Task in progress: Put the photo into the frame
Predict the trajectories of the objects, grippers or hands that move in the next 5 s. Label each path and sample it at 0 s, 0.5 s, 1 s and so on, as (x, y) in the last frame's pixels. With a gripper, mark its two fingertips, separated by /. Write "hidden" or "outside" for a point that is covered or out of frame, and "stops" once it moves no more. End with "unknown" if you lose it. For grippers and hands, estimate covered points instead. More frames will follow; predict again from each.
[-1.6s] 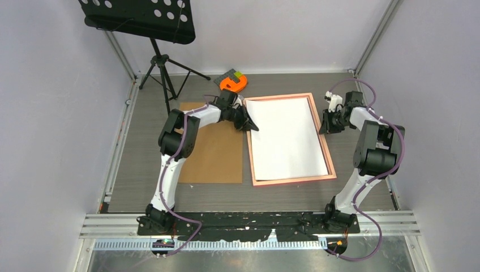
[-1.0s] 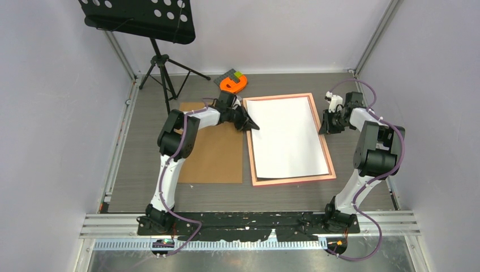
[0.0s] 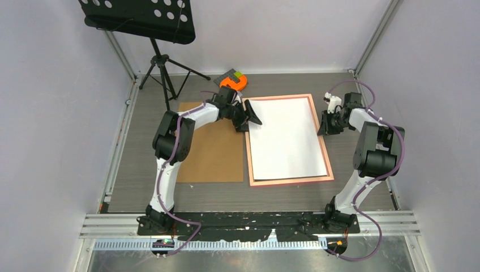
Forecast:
pink wooden picture frame: (284, 137) (290, 138) (295, 138) (299, 138) stops
white photo sheet: (284, 137) (290, 137) (295, 137) (299, 137) stops
brown backing board: (209, 141) (209, 141) (209, 141) (209, 141) (209, 141) (209, 140) (210, 140) (213, 141) (214, 141) (215, 137) (216, 133)
robot's left gripper: (252, 130)/(261, 123) (241, 129)/(254, 125) (218, 132)/(233, 131) (187, 134)/(204, 137) (166, 144)/(183, 144) (172, 153)/(186, 150) (175, 151)/(188, 147) (179, 155)/(191, 150) (181, 156)/(193, 151) (188, 155)/(200, 151) (201, 155)/(211, 151)
robot's right gripper: (319, 134)/(321, 134) (318, 135)/(321, 135) (324, 137)/(327, 137) (336, 138)/(339, 139) (322, 124)/(340, 126) (259, 126)/(273, 120) (239, 140)/(251, 136) (236, 139)/(249, 137) (238, 139)/(247, 139) (233, 121)/(239, 119) (231, 116)/(234, 113)

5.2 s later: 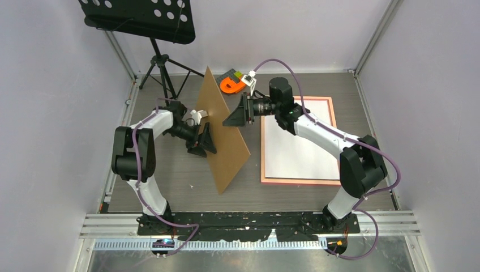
brown backing board: (218, 131) (216, 133) (215, 133) (208, 134) (198, 135) (192, 138) (189, 140) (187, 142) (187, 146) (192, 152) (200, 150)
robot's left gripper: (208, 155)/(217, 152) (207, 145)/(217, 143) (201, 132)/(211, 130) (185, 110)/(199, 108) (188, 125)/(201, 116) (181, 132)/(196, 123) (181, 142)/(194, 130) (182, 142)/(191, 134) (178, 143)/(183, 140) (178, 148)/(180, 147) (181, 143)/(182, 143)
robot's right gripper: (223, 125)/(225, 121) (217, 131)/(221, 126) (213, 132)/(219, 125) (203, 136)/(209, 128) (194, 148)/(199, 139) (188, 153)/(192, 144) (184, 157)/(189, 148) (181, 157)/(187, 148) (186, 150)/(195, 139) (195, 142)/(206, 129) (235, 122)/(249, 114)

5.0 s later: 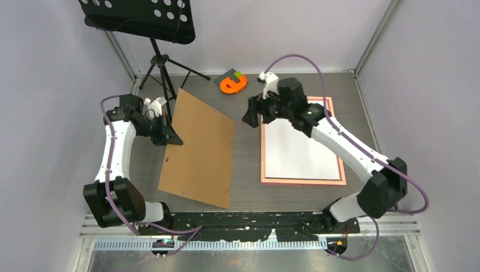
pink wooden picture frame: (299, 138) (299, 138) (299, 138) (299, 138) (299, 138) (299, 138) (296, 138) (281, 141) (268, 144) stops
white photo sheet: (299, 137) (299, 137) (299, 137) (299, 137) (299, 137) (299, 137) (296, 137) (281, 140) (268, 144) stops
brown backing board: (200, 150) (201, 148) (201, 147) (201, 147) (202, 148) (202, 148) (203, 147) (209, 133) (221, 119) (245, 123) (256, 126)
robot's left gripper: (182, 142)/(183, 142) (184, 140)/(184, 140) (185, 140)/(185, 140) (185, 141)/(185, 141) (185, 141)/(186, 141) (185, 141)/(186, 141) (187, 138)/(187, 138) (188, 124)/(188, 124) (198, 111)/(198, 111) (225, 115)/(225, 114) (235, 120)/(235, 120)
robot's right gripper: (244, 119)/(258, 111) (301, 113)/(319, 111) (328, 132)/(344, 134) (336, 134)/(346, 135) (335, 136)/(341, 137) (334, 137)/(338, 137) (331, 137)/(334, 138) (316, 139)/(319, 140) (304, 142)/(307, 142) stops

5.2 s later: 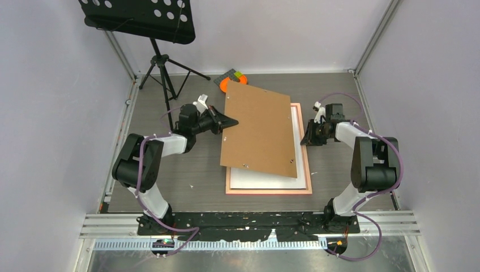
brown backing board: (259, 128) (264, 136) (267, 141) stops
robot's left gripper: (238, 122)/(238, 121) (243, 130)/(243, 129) (245, 131)/(245, 131) (246, 133)/(246, 133) (246, 133)/(246, 132) (247, 128)/(248, 128) (248, 128)/(248, 128) (248, 130)/(248, 130) (248, 130)/(248, 130) (248, 132)/(248, 132) (248, 134)/(248, 134)

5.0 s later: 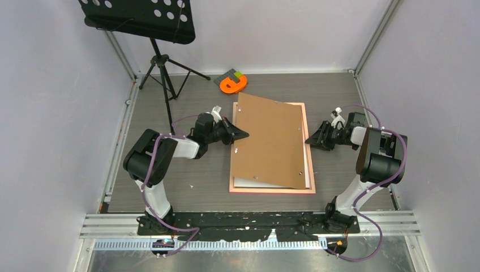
robot's left gripper: (248, 134)/(248, 134) (247, 141)/(248, 139) (248, 142)/(249, 140) (248, 145)/(250, 143) (247, 149)/(253, 144) (242, 149)/(256, 141) (236, 149)/(252, 144) (231, 150)/(248, 147) (221, 144)/(239, 143) (220, 136)/(238, 138) (222, 143)/(238, 144)
robot's right gripper: (306, 142)/(310, 145) (305, 143)/(309, 145) (305, 143)/(309, 145) (305, 143)/(309, 145) (305, 143)/(308, 145) (303, 143)/(307, 146) (303, 143)/(307, 146) (304, 143)/(307, 146) (303, 142)/(308, 146) (304, 140)/(312, 145) (296, 136)/(304, 137)

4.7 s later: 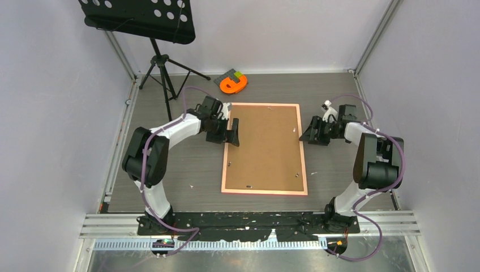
pink wooden picture frame: (264, 147) (264, 147) (264, 147) (265, 147) (266, 150) (269, 155) stops
brown backing board: (264, 147) (264, 147) (264, 147) (265, 147) (266, 150) (269, 155) stops
robot's left gripper: (221, 142)/(238, 144) (222, 146)/(237, 147) (225, 149)/(237, 150) (226, 152)/(232, 152) (219, 152)/(235, 151) (219, 129)/(234, 131) (225, 132)/(239, 136) (225, 134)/(235, 137) stops
robot's right gripper: (300, 139)/(308, 142) (298, 137)/(305, 138) (297, 141)/(303, 141) (299, 142)/(302, 142) (301, 145)/(305, 144) (302, 147)/(306, 147) stops

